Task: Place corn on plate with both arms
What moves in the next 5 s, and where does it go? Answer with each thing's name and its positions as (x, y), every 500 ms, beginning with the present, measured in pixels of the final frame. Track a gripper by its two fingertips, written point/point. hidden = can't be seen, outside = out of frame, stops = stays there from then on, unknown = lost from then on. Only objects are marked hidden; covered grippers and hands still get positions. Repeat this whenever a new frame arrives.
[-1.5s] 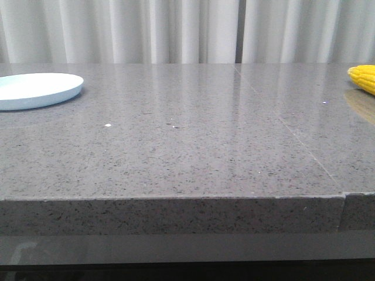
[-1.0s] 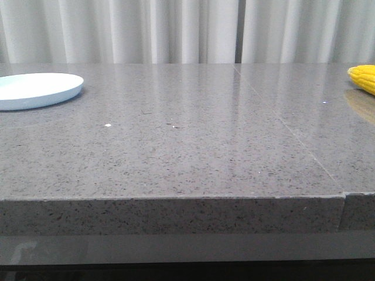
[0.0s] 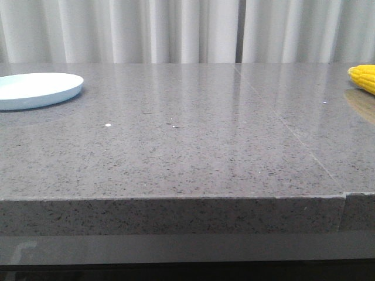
light blue plate: (28, 91) (28, 91) (28, 91) (28, 91) (28, 91) (28, 91) (29, 91) (32, 91) (95, 67) (159, 74) (174, 87)
robot's left gripper: outside outside outside outside outside outside outside outside (49, 23)/(49, 23) (138, 69)/(139, 69) (143, 80)/(159, 76)

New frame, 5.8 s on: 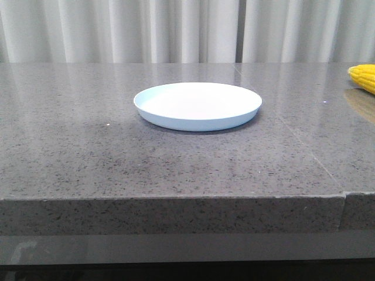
yellow corn cob: (373, 80) (373, 80) (373, 80) (373, 80) (373, 80) (373, 80) (367, 59) (337, 38) (282, 61) (226, 85) (204, 94)
robot's right gripper: outside outside outside outside outside (370, 77)/outside outside (296, 4)/(320, 7) (196, 49)/(220, 52) (189, 91)/(222, 93) outside

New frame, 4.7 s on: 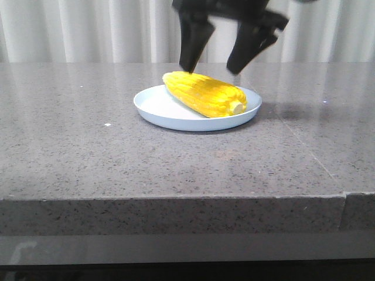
robot's right gripper: (191, 61)/(229, 65) outside outside outside outside stops

